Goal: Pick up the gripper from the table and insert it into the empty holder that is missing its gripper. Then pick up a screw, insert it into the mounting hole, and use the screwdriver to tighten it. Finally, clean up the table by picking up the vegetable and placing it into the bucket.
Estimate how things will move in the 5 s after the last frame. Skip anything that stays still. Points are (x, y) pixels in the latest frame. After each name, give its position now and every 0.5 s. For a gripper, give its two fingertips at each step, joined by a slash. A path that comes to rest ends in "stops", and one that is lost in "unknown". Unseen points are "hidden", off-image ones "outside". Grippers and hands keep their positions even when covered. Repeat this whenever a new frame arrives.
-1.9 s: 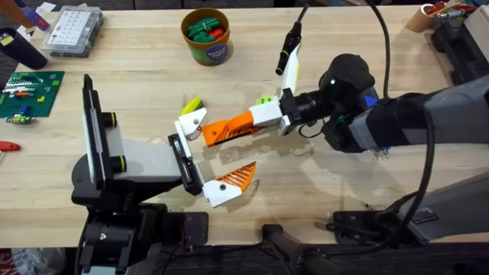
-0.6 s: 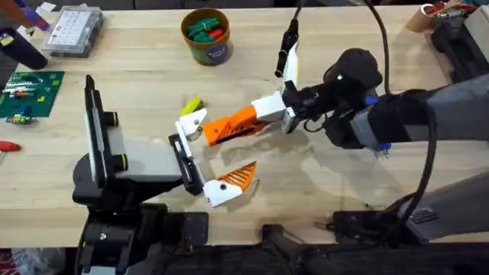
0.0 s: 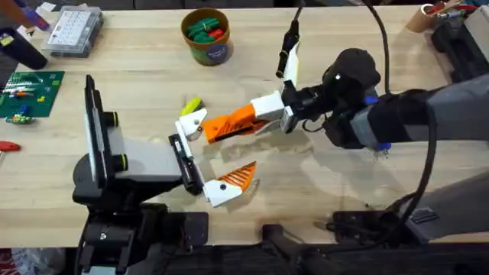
orange gripper finger: (224, 128) (223, 129) (222, 128) (221, 127) (218, 126) (216, 125) (214, 124) stops
robot's right gripper: (232, 125)/(232, 125) (231, 125)/(231, 125) (230, 126)/(230, 126) (228, 123)/(228, 123) (224, 125)/(224, 125) (223, 123)/(223, 123) (219, 119)/(219, 119) (216, 121)/(216, 121) (214, 120)/(214, 120) stops

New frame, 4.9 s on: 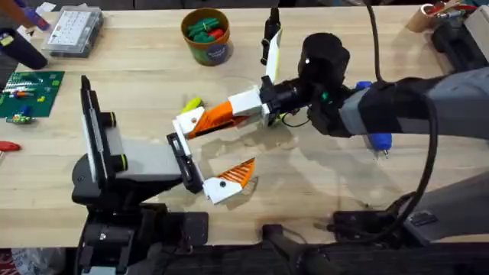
robot's right gripper: (211, 121)/(211, 121) (207, 118)/(207, 118) (208, 118)/(208, 118) (206, 117)/(206, 117) (206, 117)/(206, 117) (206, 117)/(206, 117) (197, 114)/(204, 124) (192, 112)/(202, 126) (195, 110)/(204, 122) (220, 85)/(227, 101) (235, 65)/(245, 79)

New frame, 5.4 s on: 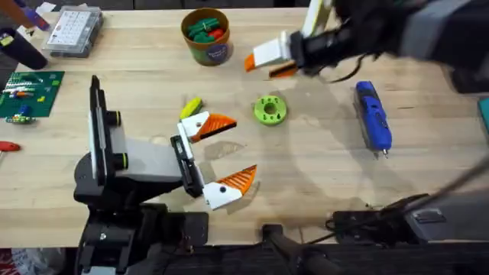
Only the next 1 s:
robot's right gripper: (248, 68)/(269, 74) (294, 70)/(325, 57) (304, 92)/(338, 70)

